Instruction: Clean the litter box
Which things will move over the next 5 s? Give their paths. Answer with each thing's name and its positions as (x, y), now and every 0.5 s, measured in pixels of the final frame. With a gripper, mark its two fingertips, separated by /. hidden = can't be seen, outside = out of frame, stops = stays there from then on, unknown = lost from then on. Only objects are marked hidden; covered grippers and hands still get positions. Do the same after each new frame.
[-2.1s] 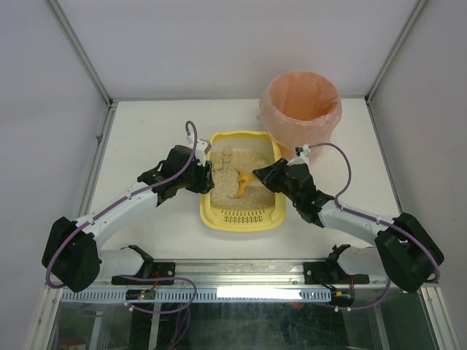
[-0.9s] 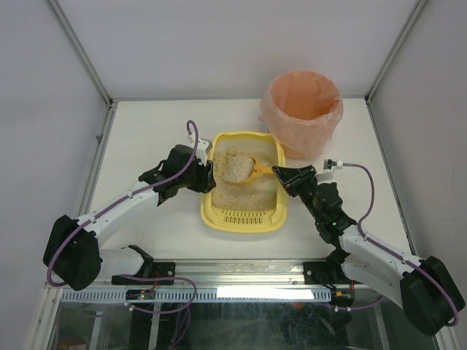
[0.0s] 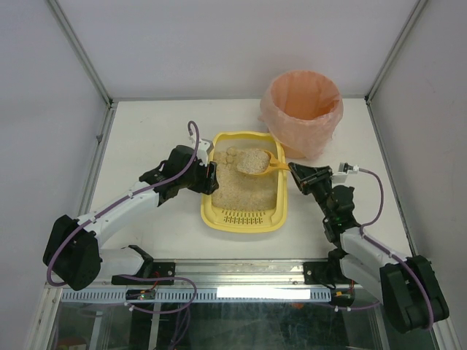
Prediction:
yellow slotted scoop: (269, 165) (269, 163) (273, 159) (274, 157) (271, 158) (271, 158) (271, 157) (270, 157) (270, 157) (271, 153) (276, 136)
small litter clump: hidden hidden hidden hidden hidden hidden (259, 158) (258, 157) (258, 155) (257, 149) (259, 132)
robot's right gripper: (290, 163)/(290, 164) (292, 160)/(292, 161) (296, 156)/(296, 158) (297, 155)/(297, 157) (294, 156)/(294, 157) (292, 157)/(292, 158) (293, 156)/(292, 158) (291, 156)/(291, 158) (292, 156)/(292, 157) (294, 156)/(294, 158) (297, 137)/(297, 139)

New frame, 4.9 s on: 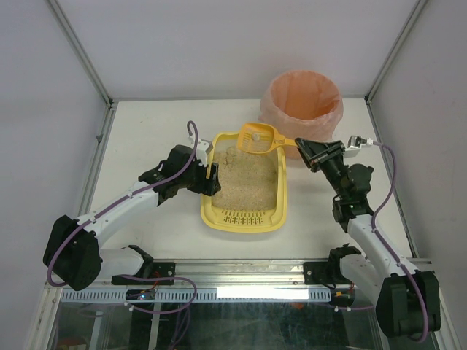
yellow slotted scoop: (272, 141) (297, 111) (322, 84) (315, 79) (297, 82) (270, 125) (257, 158) (253, 161) (252, 159) (249, 159) (254, 161)
small litter clump: (256, 136) (279, 110) (303, 92) hidden hidden hidden hidden hidden hidden hidden hidden
robot's left gripper: (204, 182)/(220, 187) (199, 179)/(218, 185) (196, 181)/(215, 187) (196, 181)/(215, 187) (197, 182)/(215, 188) (207, 184)/(219, 189) (208, 186)/(220, 190) (207, 157)/(222, 161) (210, 161)/(220, 163) stops
robot's right gripper: (297, 139)/(296, 140) (308, 112)/(308, 114) (343, 82)/(345, 83) (317, 79)/(320, 78) (306, 74)/(310, 73) (278, 117)/(281, 117) (268, 142)/(271, 142) (261, 145)/(264, 146) (258, 139)/(261, 140) (251, 138)/(253, 139) (260, 148)/(263, 148)

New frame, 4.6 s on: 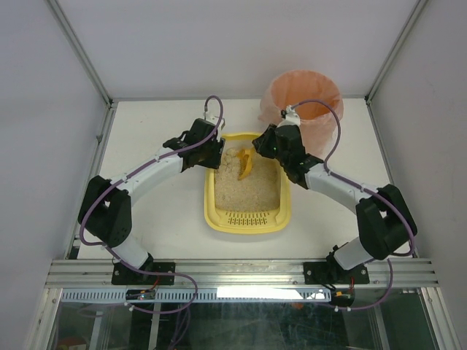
yellow slotted scoop: (249, 159) (256, 162) (261, 165) (247, 162) (244, 163) (247, 171) (256, 176) (267, 176) (272, 169) stops
robot's left gripper: (211, 161)/(220, 163) (211, 161)/(220, 163) (211, 161)/(220, 163) (212, 161)/(220, 163) (212, 161)/(219, 163) (212, 161)/(219, 163) (211, 161)/(220, 163) (210, 160)/(223, 164) (204, 155)/(218, 158) stops
robot's right gripper: (253, 142)/(256, 142) (265, 145)/(268, 146) (266, 146)/(269, 146) (252, 147)/(255, 148) (250, 151)/(252, 152) (255, 162)/(257, 163) (272, 164)/(273, 166) (286, 169)/(287, 170) (294, 163)/(294, 165) (295, 163)/(295, 164) (297, 160)/(297, 162)

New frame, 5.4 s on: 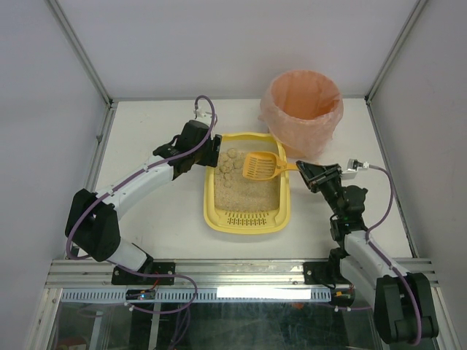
yellow slotted scoop: (274, 166) (272, 154) (263, 163) (250, 158) (243, 156) (243, 160) (245, 163) (253, 162) (261, 164) (270, 167) (273, 170)
cluster of beige litter clumps: (230, 163) (230, 163) (230, 163) (229, 162) (226, 160) (227, 162) (230, 163) (237, 160) (246, 162) (254, 164) (254, 167)
robot's left gripper: (202, 154)/(217, 157) (204, 155)/(218, 158) (207, 160)/(219, 163) (211, 162)/(220, 164) (210, 162)/(218, 164) (210, 162)/(218, 164) (212, 161)/(220, 163) (217, 161)/(225, 164) stops
robot's right gripper: (298, 161)/(298, 162) (290, 141)/(291, 142) (273, 147)/(276, 148) (260, 142)/(262, 143) (244, 141)/(246, 142) (248, 156)/(250, 156) (255, 157)/(257, 158) (267, 158)/(268, 160) (274, 158)/(276, 159) (289, 165)/(290, 166) (296, 169)/(296, 170)

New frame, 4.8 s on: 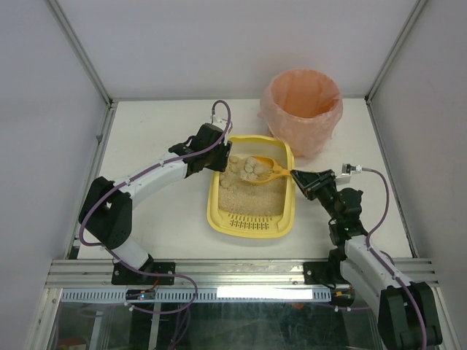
yellow slotted scoop: (271, 171) (275, 169) (275, 168) (276, 168) (277, 167) (276, 167) (275, 168) (274, 170) (276, 165) (301, 122) (323, 84)
cluster of beige litter clumps: (252, 168) (256, 166) (258, 166) (259, 165) (259, 164) (258, 164) (258, 168) (261, 173) (263, 166) (287, 123) (310, 85)
robot's right gripper: (293, 170)/(293, 171) (300, 167)/(300, 169) (300, 168)/(300, 170) (301, 167)/(300, 168) (298, 168)/(298, 170) (299, 167)/(299, 168) (296, 168)/(296, 169) (299, 169)/(299, 170) (300, 166)/(300, 167) (326, 112)/(326, 113) (339, 82)/(342, 83)

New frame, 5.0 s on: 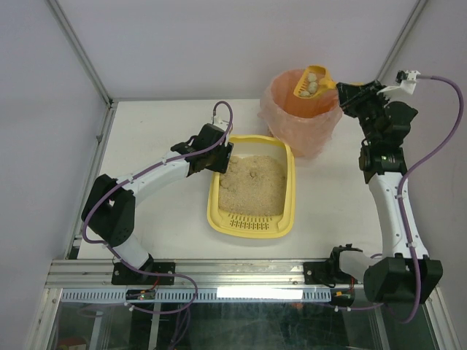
yellow slotted scoop: (323, 84) (322, 82) (299, 102) (265, 145) (269, 167) (269, 172) (267, 168) (253, 164) (250, 167) stops
robot's right gripper: (340, 83)/(343, 85) (320, 88)/(323, 87) (318, 85)/(322, 84) (267, 143)/(270, 142) (270, 150)/(273, 150) (268, 154)/(271, 154) (273, 154)/(276, 155) (261, 155)/(263, 156) (251, 160)/(253, 161) (258, 168)/(259, 169) (258, 165)/(260, 166)

